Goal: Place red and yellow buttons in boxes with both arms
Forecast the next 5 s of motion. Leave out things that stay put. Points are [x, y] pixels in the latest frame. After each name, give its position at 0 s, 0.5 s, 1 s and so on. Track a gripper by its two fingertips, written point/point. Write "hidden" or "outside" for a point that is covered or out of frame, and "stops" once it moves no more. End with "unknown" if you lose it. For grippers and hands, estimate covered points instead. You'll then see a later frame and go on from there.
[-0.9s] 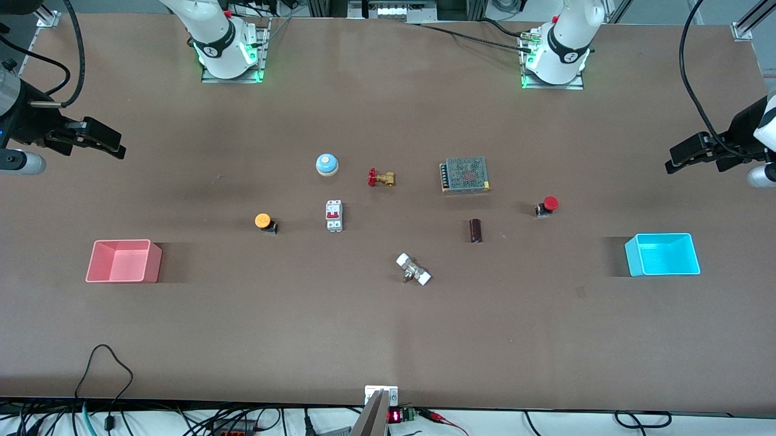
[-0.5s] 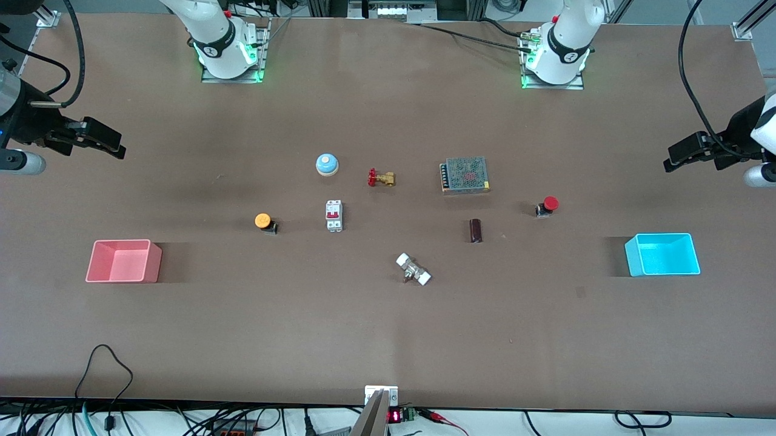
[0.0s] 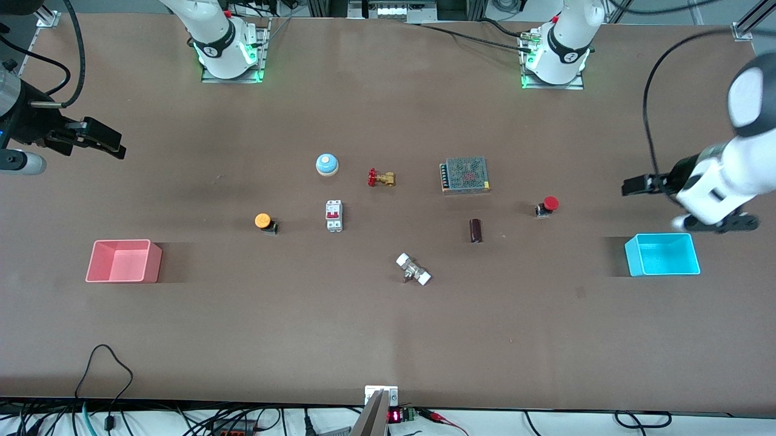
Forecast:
yellow push button: [266, 223] [266, 223] [266, 223] [266, 223] [266, 223] [266, 223] [266, 223] [266, 223] [266, 223] [263, 224] [202, 225]
red push button: [547, 207] [547, 207] [547, 207] [547, 207] [547, 207] [547, 207] [547, 208] [547, 209] [577, 217] [642, 233] [668, 245]
robot's left gripper: [623, 191]/[664, 190] [593, 222]/[629, 221] [553, 223]/[588, 226] [547, 221]/[578, 222] [540, 215]/[570, 213] [532, 208]/[561, 205] [527, 204]/[554, 203] [533, 207]/[548, 206] [562, 225]/[575, 223] [636, 233]/[651, 231] [665, 251]/[681, 250]
robot's right gripper: [73, 151]/[121, 154] [107, 171]/[152, 173] [157, 204]/[197, 204] [213, 221]/[249, 222] [232, 220]/[266, 221] [240, 225]/[272, 226] [242, 225]/[274, 227] [244, 225]/[275, 226] [252, 224]/[276, 225] [259, 226]/[271, 226] [209, 231]/[223, 229]

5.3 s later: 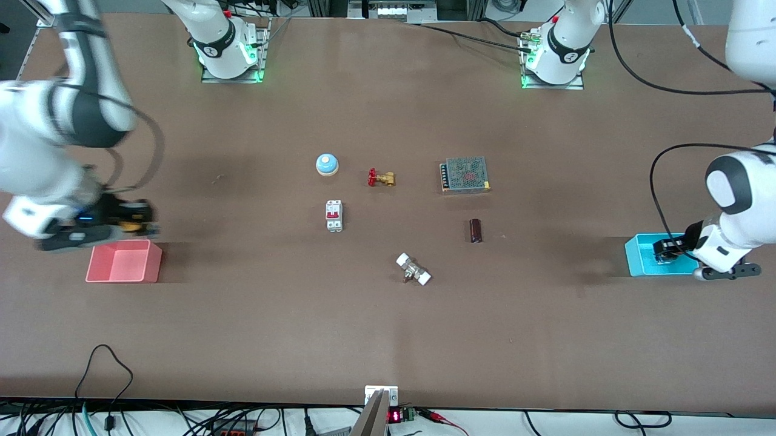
yellow push button: [138, 224] [104, 248] [114, 261] [118, 263] stops
robot's left gripper: [654, 252]/[669, 251] [660, 260]/[675, 259] [648, 258]/[662, 257] [645, 258]/[670, 256] [665, 263]/[700, 262] [655, 248]/[699, 251] [640, 222]/[684, 223] [634, 203]/[679, 204] [646, 172]/[691, 171] [653, 159]/[700, 158] [650, 164]/[698, 163]
robot's right gripper: [126, 230]/[141, 227] [102, 253]/[116, 249] [109, 263]/[123, 260] [114, 265]/[127, 262] [116, 267]/[129, 263] [105, 268]/[136, 261] [71, 252]/[112, 241] [50, 154]/[103, 146] [53, 146]/[104, 137] stops

